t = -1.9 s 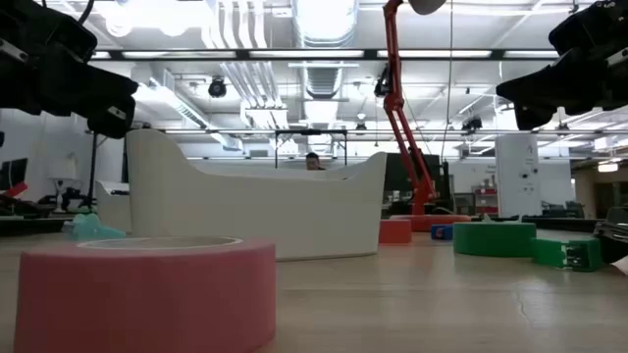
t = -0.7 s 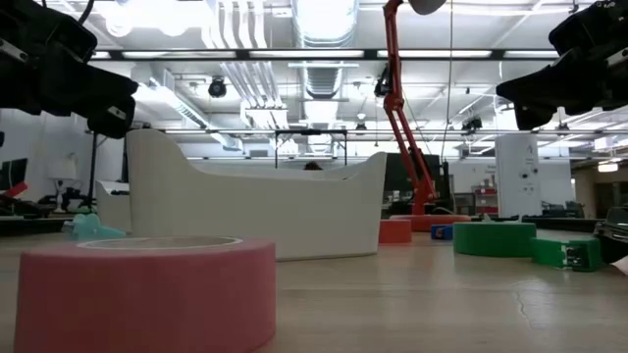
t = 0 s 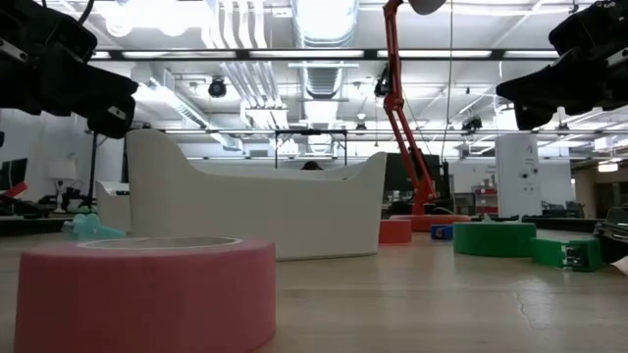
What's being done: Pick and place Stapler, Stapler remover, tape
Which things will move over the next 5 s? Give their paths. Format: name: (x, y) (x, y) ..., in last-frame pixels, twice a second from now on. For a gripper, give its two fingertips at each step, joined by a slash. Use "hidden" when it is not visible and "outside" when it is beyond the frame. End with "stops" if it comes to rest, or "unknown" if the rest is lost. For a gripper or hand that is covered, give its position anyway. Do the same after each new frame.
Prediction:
green tape roll: (495, 239) (495, 239) (495, 239) (495, 239) (495, 239) (496, 239) (496, 239) (507, 240) (509, 240) (511, 239) (459, 145)
robot's right gripper: (498, 92)/(498, 92) (496, 64)/(496, 64) (488, 76)/(488, 77) (477, 131)/(476, 134) (459, 168)/(459, 177) (473, 215)/(472, 213) (480, 225)/(478, 224) (488, 219)/(483, 218) (495, 247)/(490, 243) (492, 245)/(491, 243) (442, 150)/(440, 151)

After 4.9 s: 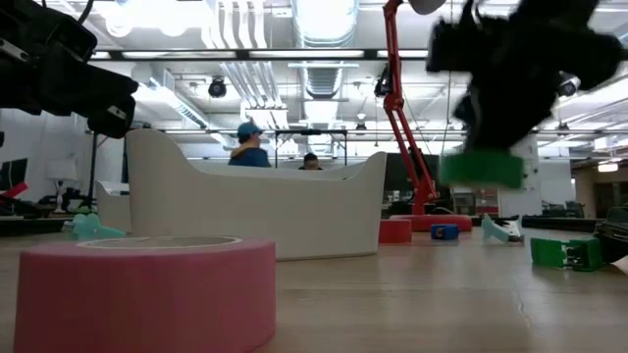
green tape roll: (482, 170) (370, 47) (310, 96) (298, 184) hidden hidden hidden hidden hidden hidden hidden
robot's right gripper: (461, 180)/(460, 181) (357, 62)/(357, 64) (302, 108)/(302, 109) (292, 188)/(292, 187) (294, 202)/(294, 200) (294, 202)/(295, 200) (314, 159)/(314, 159) (385, 151)/(382, 151) (398, 204)/(392, 198) (395, 222)/(389, 215) (395, 229)/(392, 225)

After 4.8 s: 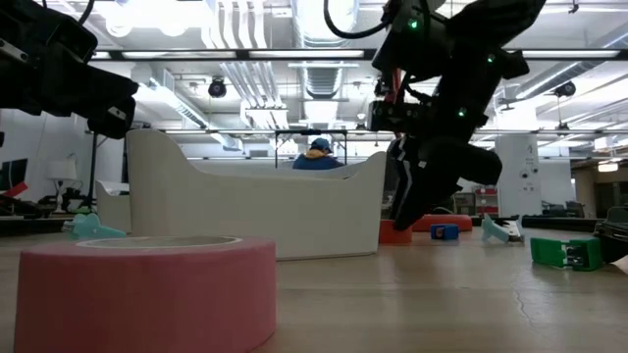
red tape roll: (391, 231) (395, 231) (393, 211) (347, 136) (302, 100) (287, 155) hidden hidden hidden hidden hidden
robot's right gripper: (397, 230)/(393, 224) (396, 230)/(395, 228) (391, 209)/(390, 209) (345, 130)/(345, 130) (303, 88)/(303, 89) (286, 147)/(286, 147) (284, 200)/(284, 199) (279, 175)/(280, 173) (261, 101)/(257, 118) (257, 56)/(257, 90) (201, 77)/(222, 131)

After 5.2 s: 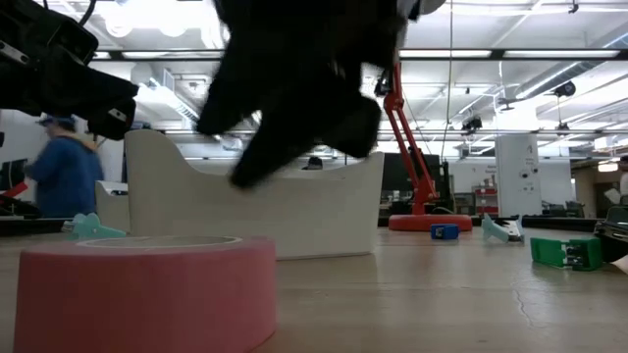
pink tape roll: (146, 298) (146, 298) (162, 296) (162, 296) (163, 296) (175, 269) (194, 79) (225, 111) (218, 182) hidden hidden
robot's right gripper: (211, 140)/(239, 181) (145, 220)/(197, 251) (233, 213)/(258, 228) (222, 212)/(249, 228) (203, 257)/(233, 267) (221, 259)/(225, 260) (222, 100)/(225, 104) (239, 105)/(241, 106) (221, 171)/(224, 172) (215, 170)/(226, 173) (245, 101)/(250, 103)

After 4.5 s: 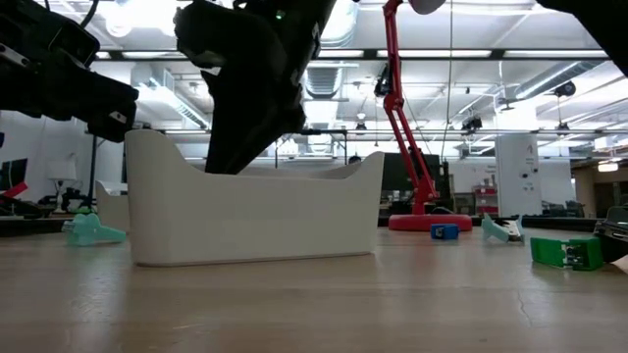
blue tape roll: hidden hidden hidden hidden hidden hidden (312, 157) (243, 130) hidden hidden hidden
robot's right gripper: (215, 170)/(226, 173) (245, 101)/(250, 103) (275, 124)/(275, 126) (304, 177)/(303, 178) (317, 218)/(317, 219) (318, 226)/(318, 226) (310, 159)/(311, 160) (242, 131)/(243, 133) (207, 187)/(209, 188) (204, 192)/(209, 194) (235, 125)/(240, 137)

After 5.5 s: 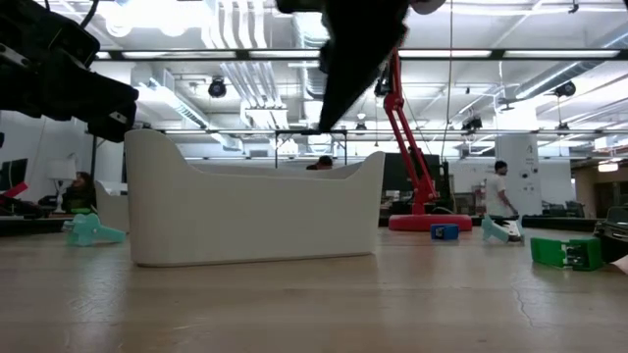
black staple remover: (622, 242) (622, 242) (622, 242) (622, 242) (622, 242) (614, 238) (575, 168) (454, 77) (391, 76) (357, 50) (323, 24)
robot's left gripper: (127, 105)/(122, 102) (127, 105)/(122, 102) (127, 105)/(122, 102) (127, 105)/(122, 102) (127, 105)/(122, 102) (127, 105)/(122, 102) (127, 105)/(122, 102) (127, 105)/(122, 103) (146, 5)/outside outside outside
robot's right gripper: (325, 121)/(324, 129) (449, 123)/(442, 133) (590, 189)/(578, 191) (613, 208)/(598, 212) outside/(618, 229) (613, 221)/(613, 221) (557, 146)/(557, 146) (452, 58)/(452, 58) (394, 57)/(394, 57) (356, 31)/(356, 31) (337, 10)/(337, 10)

